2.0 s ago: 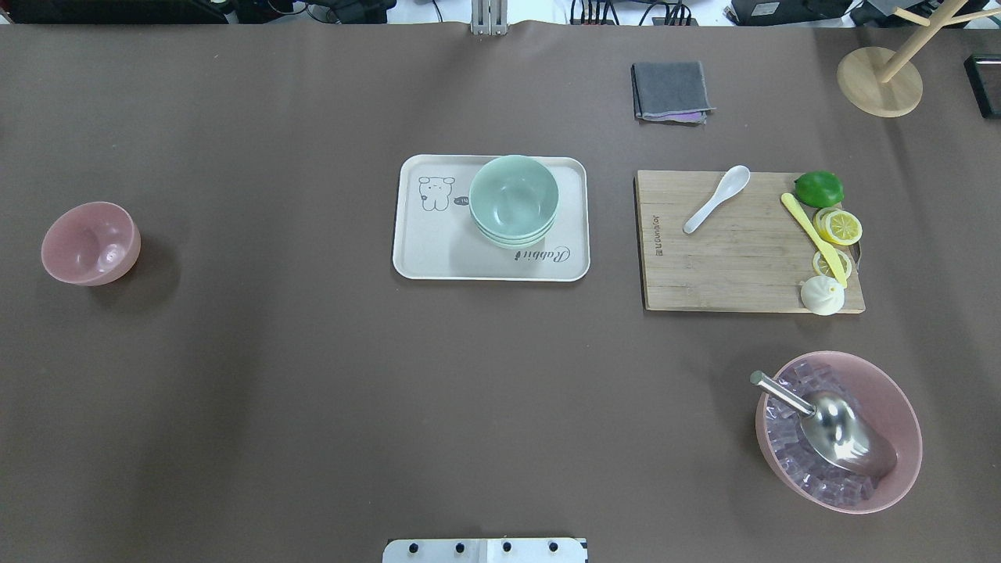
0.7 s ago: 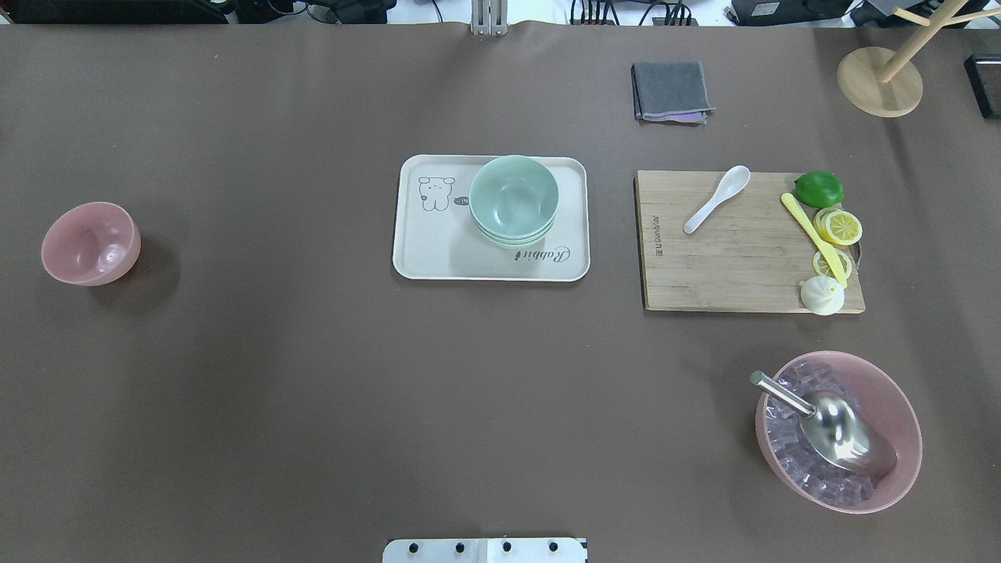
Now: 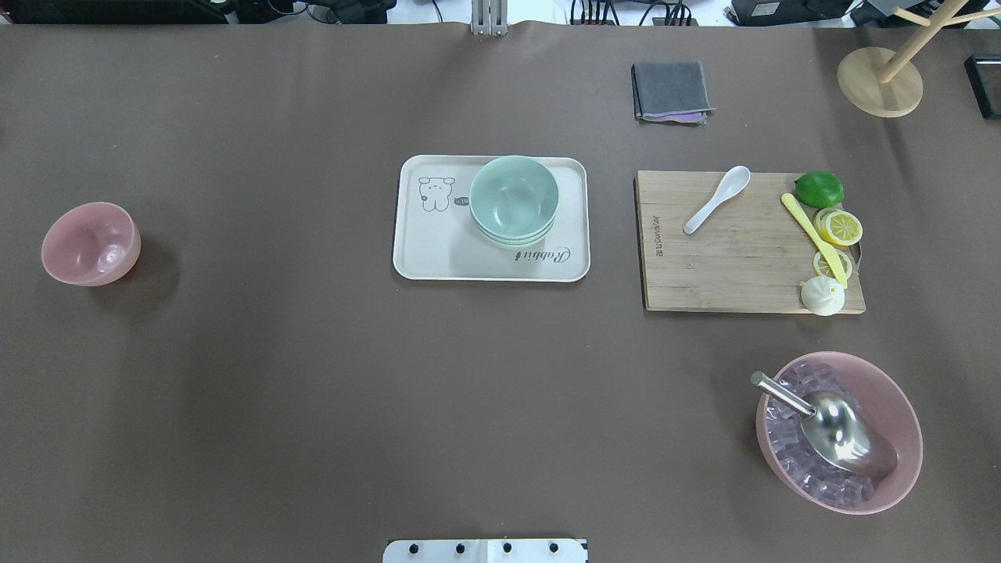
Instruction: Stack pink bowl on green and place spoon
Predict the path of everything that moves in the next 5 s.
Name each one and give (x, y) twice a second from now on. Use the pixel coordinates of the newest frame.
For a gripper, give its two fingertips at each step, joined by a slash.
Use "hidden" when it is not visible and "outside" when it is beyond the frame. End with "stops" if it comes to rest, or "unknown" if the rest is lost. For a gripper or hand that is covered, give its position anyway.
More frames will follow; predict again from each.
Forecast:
small pink bowl: (91, 244) (91, 244) (91, 244) (91, 244) (102, 242) (139, 217) (240, 186) (392, 204) (485, 203) (504, 190) (511, 187)
robot's left gripper: outside outside/(18, 213) (16, 217)/(65, 226) (48, 230)/(73, 235) (67, 233)/(69, 233) (94, 211)/(96, 212) (174, 176)/(177, 176) (360, 218)/(363, 217) (439, 212)/(442, 211) (456, 198)/(458, 197) (464, 194)/(467, 193)
robot's right gripper: outside (955, 224)/outside (946, 226)/outside (945, 226)/outside (944, 225)/outside (942, 227)/outside (936, 230)/(999, 225) (931, 231)/(994, 226) stops

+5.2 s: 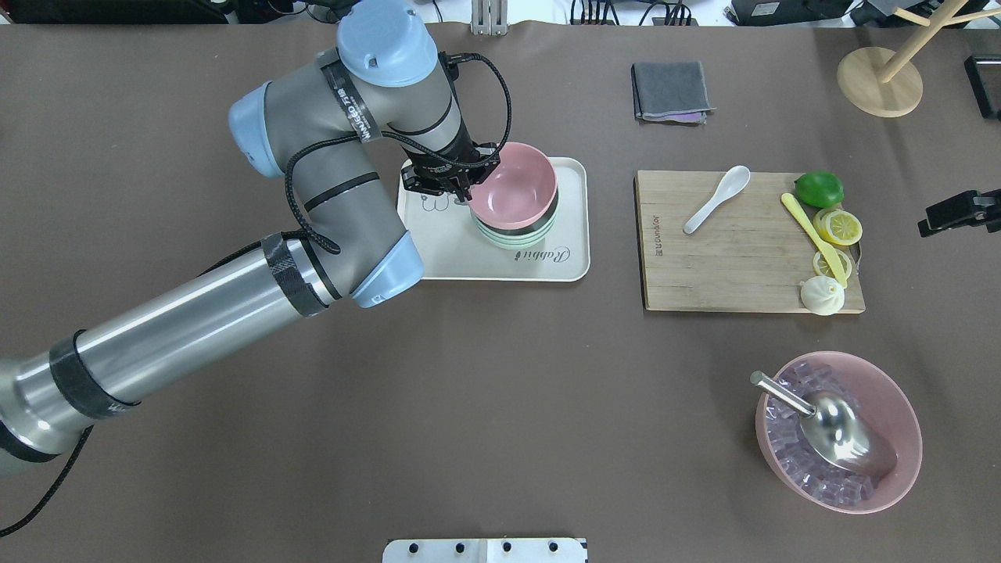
robot's left gripper: (465, 195)/(467, 194) (469, 204)/(472, 203) (469, 203)/(472, 203) (469, 204)/(471, 203) (474, 207)/(478, 206) (443, 201)/(495, 188) (293, 185)/(357, 179) (15, 139)/(84, 158) outside outside outside
robot's right gripper: (925, 229)/(987, 224) (925, 229)/(987, 224) (924, 229)/(987, 224) (924, 229)/(986, 224) (923, 228)/(986, 224) (917, 222)/(979, 217) (890, 207)/(952, 205) (854, 196)/(916, 196) (787, 188)/(851, 195) (733, 183)/(789, 206) (699, 190)/(744, 216)

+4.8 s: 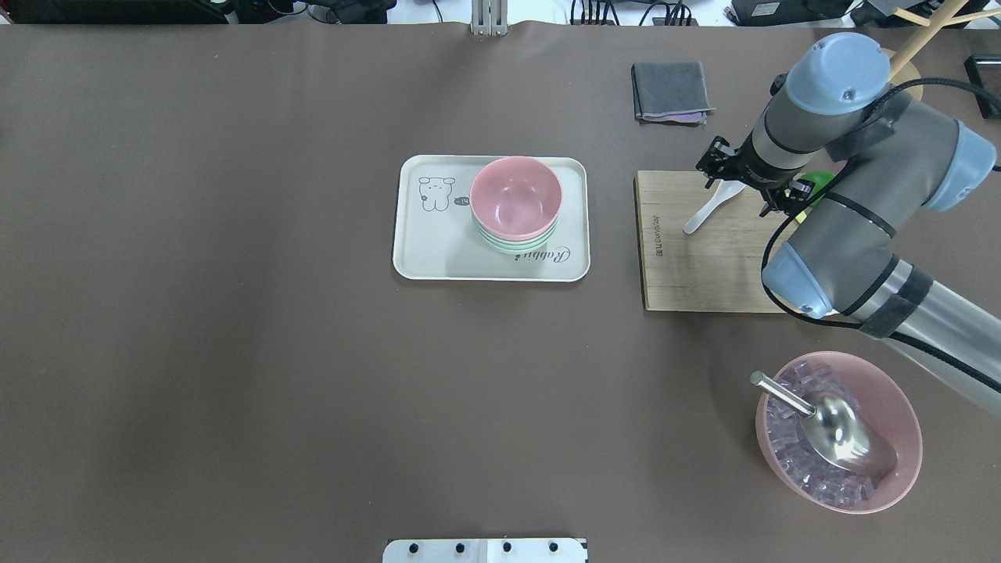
white spoon: (720, 197) (720, 197) (721, 200) (721, 200) (721, 200) (716, 197) (679, 194) (619, 191) (559, 187) (527, 199) (518, 217)
robot's right gripper: (713, 184)/(763, 209) (696, 202)/(727, 221) (700, 209)/(716, 220) (690, 201)/(714, 216) (690, 205)/(717, 221) (693, 209)/(713, 222) (692, 199)/(701, 205) (648, 168)/(658, 172) (561, 200)/(573, 199) (524, 229)/(536, 227) (507, 229)/(551, 221)

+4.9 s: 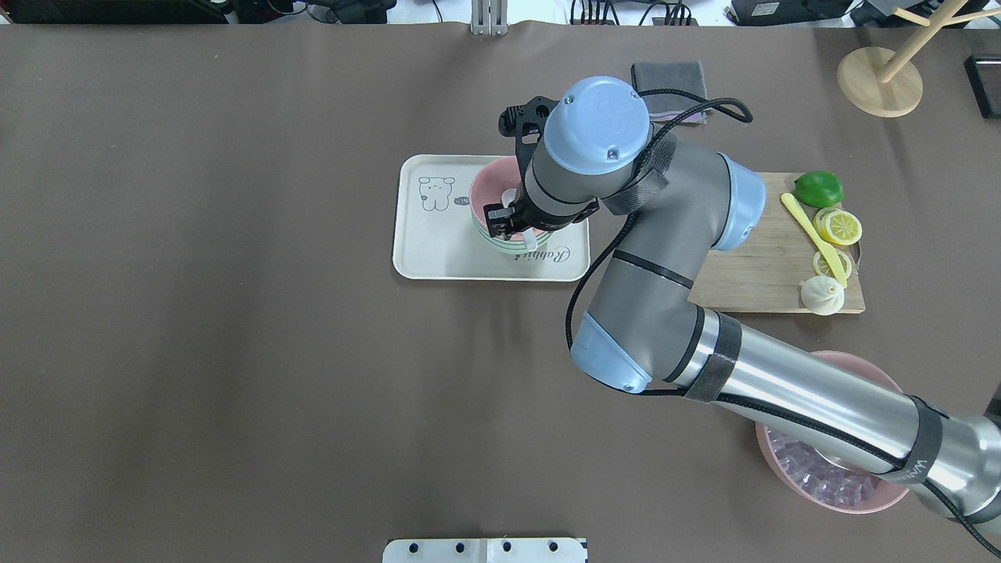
robot's right gripper: (511, 231)/(547, 225) (525, 193)/(585, 186) (648, 132)/(709, 129) (802, 114)/(863, 108) (990, 150)/outside outside outside outside outside stops

